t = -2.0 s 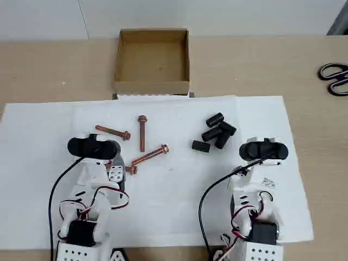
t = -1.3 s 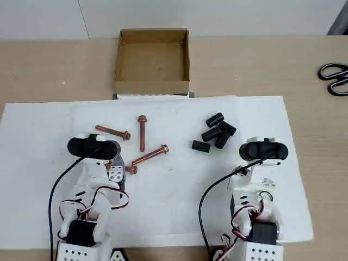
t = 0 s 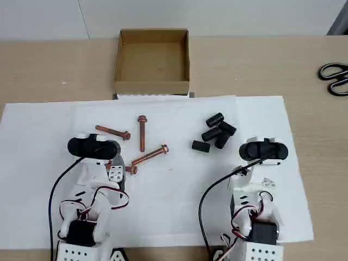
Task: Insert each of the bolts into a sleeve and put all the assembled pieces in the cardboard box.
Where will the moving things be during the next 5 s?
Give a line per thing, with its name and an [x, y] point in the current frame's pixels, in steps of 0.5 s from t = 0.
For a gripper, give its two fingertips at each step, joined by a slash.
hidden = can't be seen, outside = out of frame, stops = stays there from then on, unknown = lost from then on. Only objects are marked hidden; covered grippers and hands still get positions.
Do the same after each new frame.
left gripper: [109, 141]/[115, 142] [109, 141]/[115, 142] [120, 144]/[126, 145] [97, 143]/[104, 144] [89, 146]/[96, 146] [99, 151]/[106, 152] [111, 156]/[117, 158] stops
right gripper: [251, 146]/[258, 146] [251, 147]/[258, 146] [260, 158]/[267, 159] [264, 145]/[271, 145] [246, 140]/[252, 136] [234, 141]/[241, 134] [230, 137]/[239, 127] [225, 134]/[235, 122] [224, 136]/[233, 123] stops

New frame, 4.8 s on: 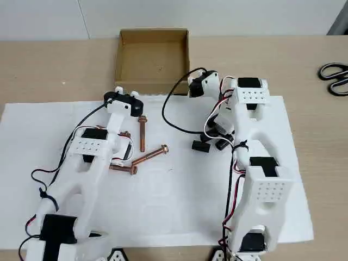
black sleeve: [227, 128] [228, 131] [231, 130] [240, 116] [253, 132] [268, 169] [277, 191] stops
left gripper: [113, 157]/[119, 159] [112, 156]/[119, 158] [111, 155]/[119, 157] [110, 154]/[118, 156] [113, 145]/[125, 146] [120, 130]/[135, 131] [127, 124]/[144, 125] [134, 129]/[150, 130] [134, 123]/[152, 124] [135, 126]/[150, 127] [137, 128]/[148, 128]
right gripper: [225, 138]/[233, 123] [226, 137]/[233, 126] [229, 134]/[234, 126] [238, 120]/[243, 112] [251, 134]/[256, 130] [265, 167]/[273, 169] [274, 187]/[283, 193] stops

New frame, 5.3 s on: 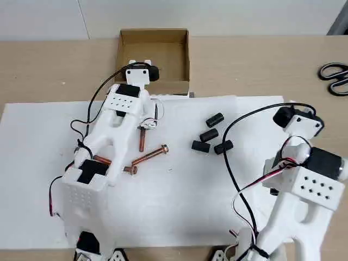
copper bolt: [143, 133] [136, 113] [131, 104] [129, 121] [131, 130] [151, 148] [161, 155] [162, 157] [163, 158] [173, 173] [176, 176]
black sleeve: [277, 191] hidden [276, 166] hidden hidden [179, 175] [178, 176] [178, 176] [177, 177] [177, 180] [178, 181]
left gripper: [139, 128]/[147, 128] [133, 106]/[141, 107] [125, 97]/[134, 99] [120, 108]/[131, 108] [120, 121]/[132, 117] [139, 139]/[153, 136] [150, 145]/[163, 142] [151, 146]/[164, 144] [153, 148]/[166, 145] [162, 163]/[176, 165] [162, 164]/[181, 175]
right gripper: [274, 187]/[283, 193] [269, 175]/[279, 177] [269, 165]/[282, 166] [248, 159]/[261, 157] [201, 167]/[212, 162] [172, 176]/[184, 171] [170, 177]/[183, 172] stops

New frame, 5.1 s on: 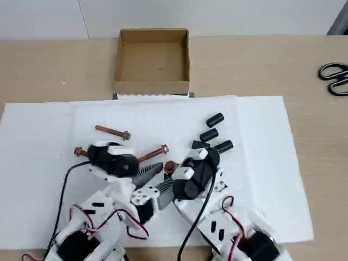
copper bolt: [176, 177] [177, 176] [212, 156] [210, 116] [208, 77] hidden hidden hidden hidden [180, 59] [180, 59]
black sleeve: [178, 182] [179, 181] hidden hidden [209, 65] [195, 61] [171, 54] hidden hidden [180, 68] [180, 68]
left gripper: [162, 164]/[182, 177] [139, 151]/[158, 154] [111, 147]/[119, 148] [111, 152]/[119, 154] [111, 158]/[119, 159] stops
right gripper: [171, 179]/[184, 174] [170, 176]/[184, 172] [206, 156]/[218, 153] [204, 118]/[216, 115] [202, 81]/[214, 78] [189, 63]/[200, 59] [167, 57]/[177, 53] [166, 57]/[186, 51] [175, 89]/[192, 81] [183, 121]/[198, 111] [193, 141]/[204, 128]

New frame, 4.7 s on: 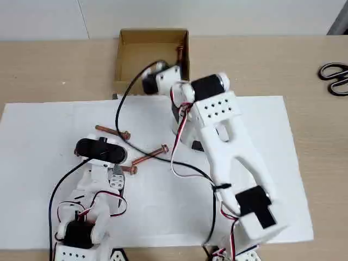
left gripper: [111, 160]/[119, 162] [111, 160]/[119, 162] [111, 160]/[119, 162] [111, 160]/[119, 162] [111, 160]/[119, 162] [111, 159]/[118, 160] [108, 152]/[116, 153] [106, 145]/[113, 146] [95, 142]/[105, 141] [84, 151]/[95, 143] [81, 158]/[91, 146]
right gripper: [186, 134]/[200, 123] [198, 146]/[206, 132] [200, 150]/[206, 135] [200, 153]/[206, 137] [201, 154]/[205, 139] [202, 151]/[206, 141] [217, 148]/[223, 140] [232, 144]/[241, 139] [249, 160]/[259, 157] [256, 174]/[267, 173] [258, 176]/[268, 175]

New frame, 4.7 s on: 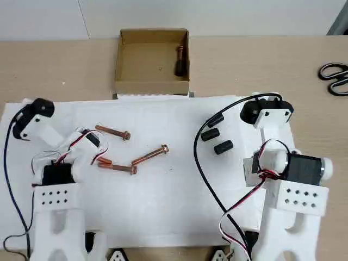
copper bolt: [93, 156] [93, 156] [93, 156] [93, 156] [93, 157] [92, 158] [91, 158] [86, 121] [103, 121] [120, 122] [142, 136]
black sleeve: hidden hidden hidden hidden hidden hidden hidden [250, 162] [226, 166] [203, 170] [189, 175]
left gripper: [80, 157]/[91, 145] [81, 159]/[91, 146] [81, 162]/[91, 147] [81, 165]/[91, 148] [82, 166]/[92, 150] [85, 162]/[91, 153] [86, 160]/[91, 153] [82, 121]/[88, 115] [97, 120]/[104, 113] [112, 118]/[121, 112] [133, 130]/[143, 125]
right gripper: [256, 176]/[266, 175] [259, 176]/[270, 175] [262, 176]/[273, 176] [265, 176]/[276, 176] [268, 177]/[278, 177] [268, 177]/[278, 177] [267, 176]/[277, 176] [244, 167]/[256, 164] [221, 172]/[233, 167] [198, 176]/[210, 170] [185, 182]/[196, 174]

